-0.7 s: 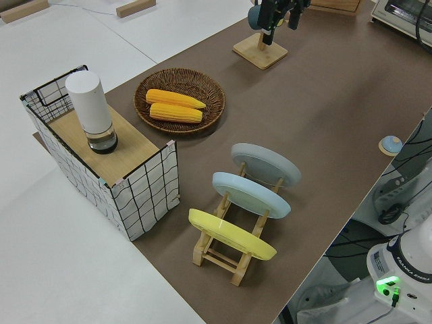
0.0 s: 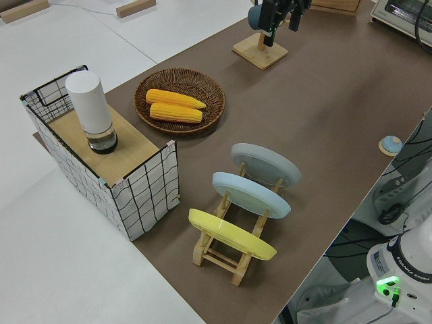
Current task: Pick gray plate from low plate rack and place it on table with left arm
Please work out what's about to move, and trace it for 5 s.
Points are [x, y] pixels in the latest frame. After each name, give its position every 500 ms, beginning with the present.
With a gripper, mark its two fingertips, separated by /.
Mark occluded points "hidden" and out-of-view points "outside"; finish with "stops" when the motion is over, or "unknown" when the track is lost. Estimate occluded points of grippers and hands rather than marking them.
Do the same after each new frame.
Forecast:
gray plate: [266, 165] [266, 165] [266, 165] [266, 165] [266, 165] [266, 164] [267, 163] [274, 148] [283, 132] [292, 117] [305, 108]
black robot gripper: [269, 45]/[293, 30] [273, 68]/[296, 51] [277, 91]/[299, 72] [276, 118]/[296, 98] [266, 147]/[282, 128] [264, 154]/[275, 142] [263, 162]/[267, 156] [270, 147]/[273, 143] [279, 130]/[282, 125] [287, 115]/[289, 111] [293, 111]/[296, 107]

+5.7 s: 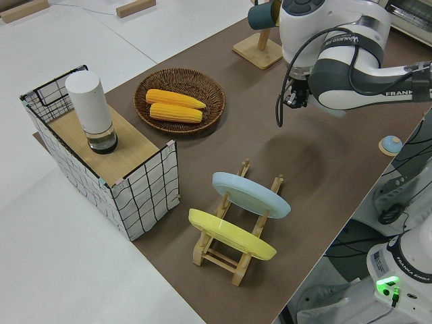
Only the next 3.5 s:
gray plate: [324, 94] hidden hidden hidden [308, 134] stops
black robot gripper: [302, 105]/[305, 101] [300, 119]/[303, 115] [297, 131]/[302, 126] [294, 135]/[306, 123] [290, 138]/[310, 120] [287, 122]/[309, 103] [283, 99]/[306, 80] [279, 77]/[303, 59]

